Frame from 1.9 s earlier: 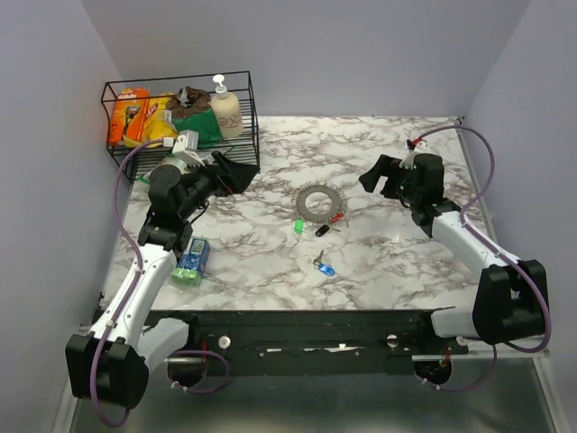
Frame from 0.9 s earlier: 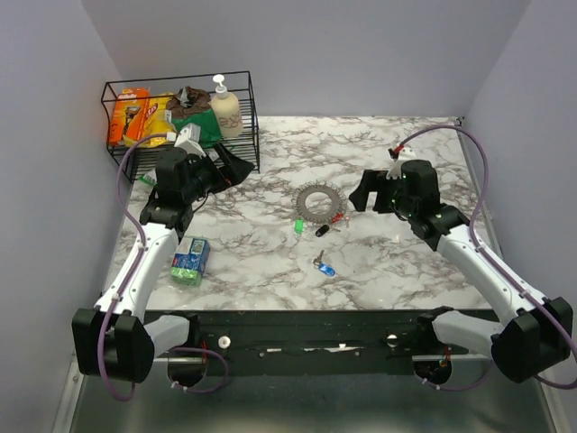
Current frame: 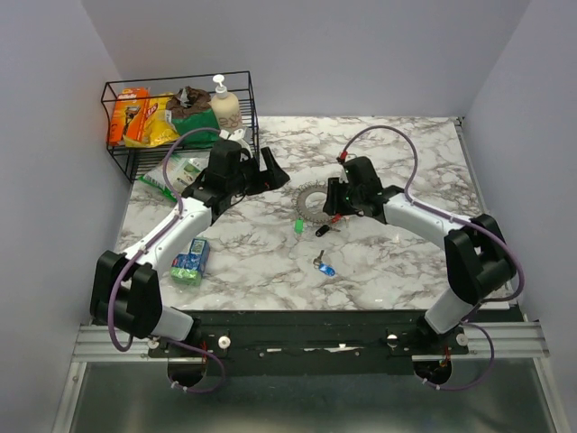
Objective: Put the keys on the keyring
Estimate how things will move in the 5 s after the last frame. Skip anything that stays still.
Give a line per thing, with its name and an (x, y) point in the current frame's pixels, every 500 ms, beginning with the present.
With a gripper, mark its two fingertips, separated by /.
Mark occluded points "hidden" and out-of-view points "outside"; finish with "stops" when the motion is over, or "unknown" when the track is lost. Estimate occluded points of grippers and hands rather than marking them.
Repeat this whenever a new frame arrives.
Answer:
metal keyring disc with tagged keys: (318, 203) (318, 203) (318, 203) (318, 203) (318, 203) (318, 203) (318, 203) (318, 202) (316, 202) (307, 204) (302, 206)
robot's left gripper: (264, 182)/(287, 176) (261, 186)/(285, 181) (258, 187)/(282, 183) (255, 190)/(280, 186) (256, 190)/(281, 186) (255, 196)/(281, 192) (256, 197)/(281, 194) (255, 198)/(281, 194) stops
robot's right gripper: (324, 209)/(335, 208) (325, 213)/(330, 213) (328, 213)/(328, 213) (323, 208)/(336, 207) (324, 206)/(342, 205) (327, 208)/(341, 207) (329, 210)/(339, 209) (331, 216)/(337, 215) (331, 216)/(331, 216) (317, 218)/(317, 218) (308, 214)/(320, 213)

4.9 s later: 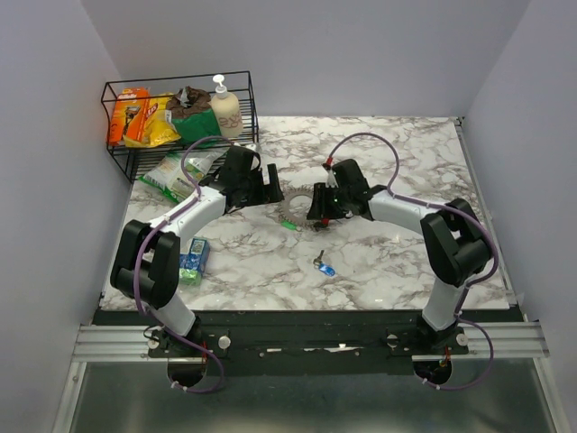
metal keyring disc with tagged keys: (302, 206) (302, 206) (302, 206) (303, 206) (304, 206) (312, 207) (320, 209) stops
robot's left gripper: (258, 201)/(283, 197) (268, 207)/(293, 204) (272, 214)/(297, 210) (273, 218)/(297, 214) (279, 211)/(302, 206) (293, 200)/(315, 195) (311, 186)/(332, 183) (308, 181)/(330, 179) (283, 206)/(306, 204) (282, 211)/(304, 209) (297, 207)/(319, 204)
robot's right gripper: (307, 217)/(319, 217) (303, 189)/(313, 188) (306, 194)/(306, 194) (313, 200)/(313, 200) (321, 204)/(321, 204) (331, 212)/(331, 212) (330, 225)/(330, 225) (325, 222)/(325, 222) (327, 206)/(327, 206) (332, 210)/(332, 210) (337, 217)/(337, 217)

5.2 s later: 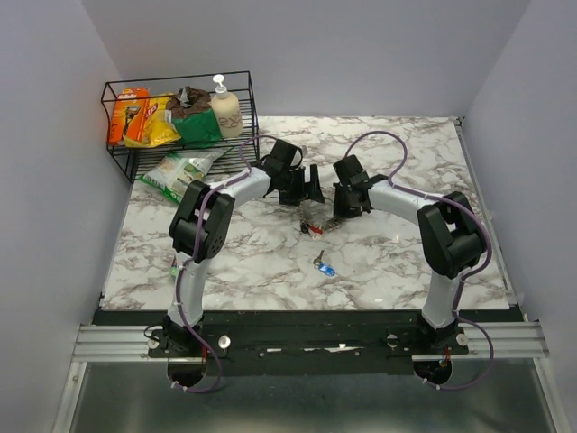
robot's left gripper: (302, 204)/(323, 200) (291, 199)/(314, 198) (275, 208)/(299, 209) (284, 211)/(301, 212) (299, 201)/(314, 204) (296, 209)/(309, 212) (302, 212)/(311, 215) (300, 213)/(308, 216) (300, 215)/(304, 216) stops

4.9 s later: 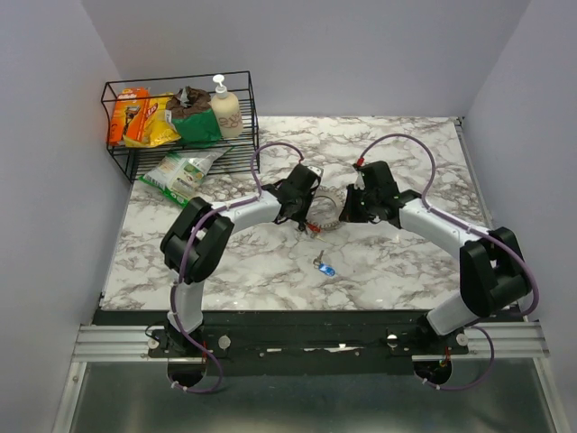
metal keyring disc with tagged keys: (321, 208) (316, 207) (301, 199) (294, 208) (301, 217) (307, 228) (311, 240) (310, 242) stops
robot's left gripper: (301, 215)/(301, 215) (300, 201)/(300, 201) (296, 181)/(296, 181) (296, 178)/(296, 178) (302, 201)/(302, 201) (310, 222)/(310, 222) (312, 223)/(312, 223) (312, 222)/(312, 222) (311, 222)/(311, 222) (311, 219)/(311, 221) (294, 185)/(303, 213)
robot's right gripper: (340, 218)/(341, 218) (334, 209)/(344, 209) (329, 196)/(348, 191) (323, 196)/(338, 183) (324, 216)/(329, 189) (318, 218)/(318, 198) (314, 221)/(312, 204) (314, 222)/(313, 208) (314, 219)/(313, 216) (313, 219)/(313, 219) (314, 221)/(314, 221)

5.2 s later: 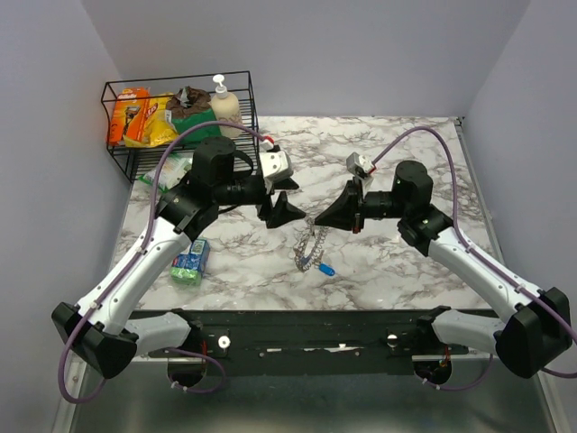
metal keyring disc with tagged keys: (310, 244) (313, 244) (316, 240) (320, 252) (326, 250) (320, 236) (323, 240) (325, 245) (323, 250) (323, 252) (323, 256)
robot's left gripper: (299, 187)/(306, 213) (300, 194)/(305, 217) (299, 195)/(304, 218) (297, 195)/(301, 218) (295, 195)/(300, 218) (299, 199)/(301, 222) (305, 201)/(308, 221) (318, 209)/(321, 225) (326, 210)/(329, 220) (325, 211)/(327, 222) (325, 222)/(326, 233)
robot's right gripper: (315, 220)/(315, 220) (320, 220)/(320, 220) (325, 219)/(325, 219) (322, 224)/(322, 224) (327, 229)/(327, 229) (327, 207)/(327, 207) (329, 218)/(329, 218) (330, 221)/(330, 221) (329, 228)/(329, 228) stops

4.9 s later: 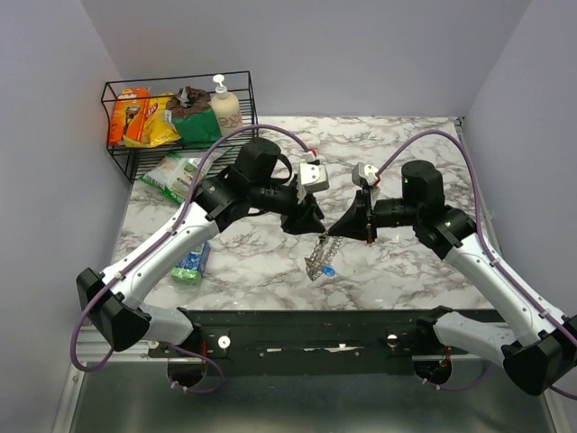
robot's left gripper: (325, 218)/(326, 230) (325, 228)/(326, 234) (328, 232)/(328, 232) (328, 236)/(328, 236) (328, 232)/(328, 232) (324, 233)/(324, 233) (323, 241)/(323, 241) (323, 243)/(323, 243) (323, 244)/(323, 244) (324, 243)/(324, 243) (326, 237)/(326, 240)
robot's right gripper: (329, 231)/(329, 231) (329, 231)/(329, 231) (329, 232)/(329, 232) (336, 235)/(341, 214) (339, 232)/(347, 205) (338, 243)/(343, 211) (340, 257)/(336, 223) (334, 248)/(330, 228) (331, 247)/(327, 232) (326, 242)/(326, 242) (326, 241)/(326, 241)

